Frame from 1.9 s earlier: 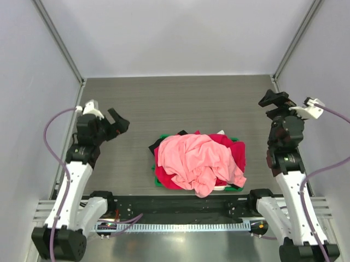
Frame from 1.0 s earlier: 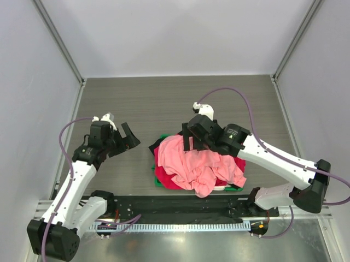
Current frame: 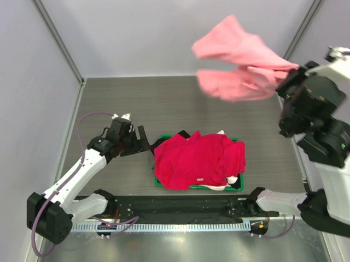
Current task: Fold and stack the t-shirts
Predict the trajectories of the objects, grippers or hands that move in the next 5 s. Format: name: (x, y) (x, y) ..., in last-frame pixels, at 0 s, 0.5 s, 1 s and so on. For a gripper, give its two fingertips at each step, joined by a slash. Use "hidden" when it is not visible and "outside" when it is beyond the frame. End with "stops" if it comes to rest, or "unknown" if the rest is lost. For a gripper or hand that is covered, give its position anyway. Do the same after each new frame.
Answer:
pink t-shirt: (242, 63) (266, 109) (276, 128) (276, 128) (276, 128) (276, 128) (276, 128) (276, 128) (276, 129) (272, 130) (265, 132)
green bin heaped with red and other shirts: (199, 162) (199, 162) (186, 158) (140, 140) (123, 151) (119, 154) (113, 153) (76, 150) (73, 151) stops
robot's left gripper: (135, 151)/(150, 147) (148, 156)/(162, 153) (159, 159)/(160, 159) (109, 159)/(110, 157) (90, 185)/(99, 166) (100, 150)/(112, 136) (155, 154)/(172, 154) (109, 162)/(123, 151) (116, 148)/(132, 139) (121, 150)/(139, 145) (121, 149)/(139, 145)
robot's right gripper: (287, 69)/(289, 70) (231, 120)/(255, 125) (232, 123)/(255, 129) (227, 129)/(249, 134) (218, 134)/(239, 139) (217, 136)/(238, 141) (226, 138)/(247, 143) (229, 140)/(251, 145) (229, 137)/(250, 142) (258, 124)/(271, 133) (252, 127)/(252, 127)

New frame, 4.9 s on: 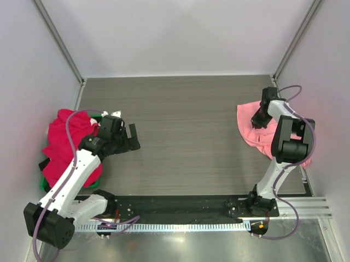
pink t-shirt: (271, 131) (227, 138) (196, 148) (187, 151) stops
robot's left gripper: (121, 149)/(139, 145) (120, 149)/(138, 145) (125, 151)/(142, 148) (160, 163)/(174, 165) (166, 165)/(177, 167) (170, 164)/(171, 165) (160, 159)/(160, 159) (135, 161)/(135, 161) stops
robot's right gripper: (254, 128)/(254, 128) (185, 140)/(189, 139) (186, 141)/(207, 139) (217, 147)/(237, 151) (216, 149)/(237, 153) (216, 149)/(237, 153) (212, 152)/(231, 154) (183, 133)/(197, 134) (184, 135)/(193, 134) (189, 133)/(192, 133) (193, 133)/(194, 133)

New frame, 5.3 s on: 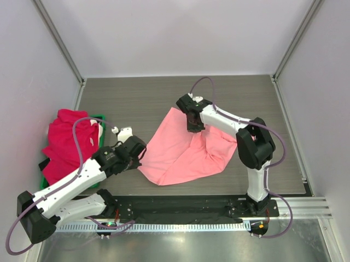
pink t-shirt: (186, 150) (188, 126) (199, 125) (212, 143) (186, 143) (191, 146) (191, 146) (191, 146) (187, 136) (186, 133) (186, 133)
robot's left gripper: (135, 162)/(135, 162) (128, 124)/(128, 124) (105, 99)/(105, 99) (113, 76)/(113, 76) (132, 115)/(143, 110) (127, 135)/(140, 129) (134, 153)/(144, 149) (131, 152)/(141, 147) (127, 141)/(135, 135) (122, 137)/(133, 129) (120, 169)/(129, 161)
robot's right gripper: (195, 132)/(196, 132) (223, 91)/(223, 91) (305, 90)/(305, 90) (318, 76)/(318, 76) (217, 91)/(235, 91) (224, 100)/(243, 105) (211, 106)/(227, 111) (207, 100)/(222, 104) (204, 86)/(218, 90) (201, 74)/(216, 78) (228, 102)/(245, 111)

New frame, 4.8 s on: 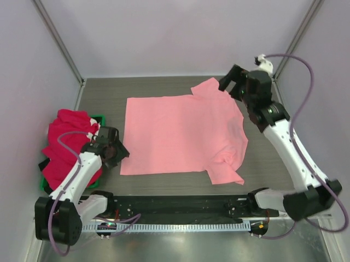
pink t-shirt: (186, 133) (186, 133) (186, 133) (186, 133) (186, 133) (185, 128) (185, 122) (185, 119) stops
robot's left gripper: (118, 163)/(127, 155) (118, 175)/(126, 167) (122, 170)/(123, 168) (123, 167)/(123, 167) (122, 166)/(122, 166) (122, 160)/(122, 160) (124, 147)/(124, 147) (127, 132)/(127, 132) (117, 142)/(128, 133) (123, 154)/(131, 145) (129, 142)/(129, 142)
robot's right gripper: (221, 81)/(239, 89) (232, 138)/(250, 147) (231, 146)/(249, 156) (222, 169)/(239, 178) (224, 175)/(230, 179) (225, 167)/(225, 167) (223, 139)/(223, 139) (224, 118)/(230, 119) (239, 129)/(251, 136) (237, 141)/(246, 148) (243, 140)/(244, 140)

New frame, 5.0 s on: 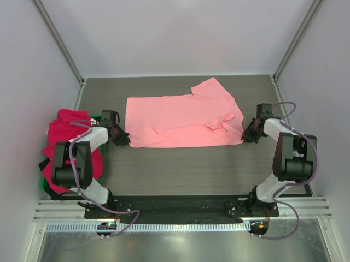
pink t-shirt: (185, 118) (188, 121) (192, 133) (197, 144) (200, 149) stops
robot's left gripper: (129, 142)/(129, 142) (123, 145)/(123, 145) (117, 167)/(126, 155) (129, 151)/(138, 143) (144, 155)/(153, 150) (138, 155)/(150, 150) (120, 139)/(135, 137) (112, 139)/(128, 136) (112, 139)/(128, 136) (119, 134)/(133, 130) (123, 129)/(134, 125)
robot's right gripper: (243, 139)/(244, 140) (257, 140)/(257, 140) (253, 140)/(266, 155) (217, 127)/(232, 136) (226, 135)/(240, 145) (229, 135)/(244, 144) (219, 97)/(235, 102) (215, 97)/(227, 99) (219, 99)/(220, 99) (220, 103)/(220, 103) (221, 98)/(221, 98)

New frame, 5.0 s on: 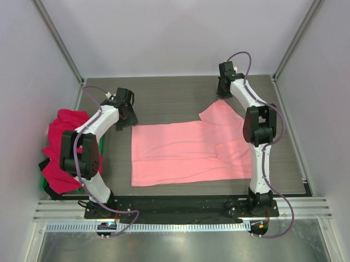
pink t-shirt: (200, 150) (200, 150) (200, 150) (200, 150) (200, 150) (200, 150) (200, 150) (200, 150) (200, 154) (200, 157) (200, 159)
robot's left gripper: (123, 129)/(134, 125) (125, 131)/(135, 127) (126, 132)/(136, 128) (126, 132)/(135, 127) (128, 130)/(137, 125) (133, 126)/(136, 124) (135, 127)/(135, 127) (133, 125)/(133, 125) (130, 137)/(130, 137) (131, 142)/(131, 142) (129, 145)/(129, 145)
robot's right gripper: (221, 97)/(222, 98) (216, 98)/(227, 100) (217, 99)/(223, 100) (221, 100)/(221, 100) (221, 104)/(221, 104) (222, 103)/(222, 103) (224, 102)/(224, 102) (228, 103)/(228, 103) (237, 122)/(237, 122) (246, 132)/(246, 132) (253, 137)/(253, 137)

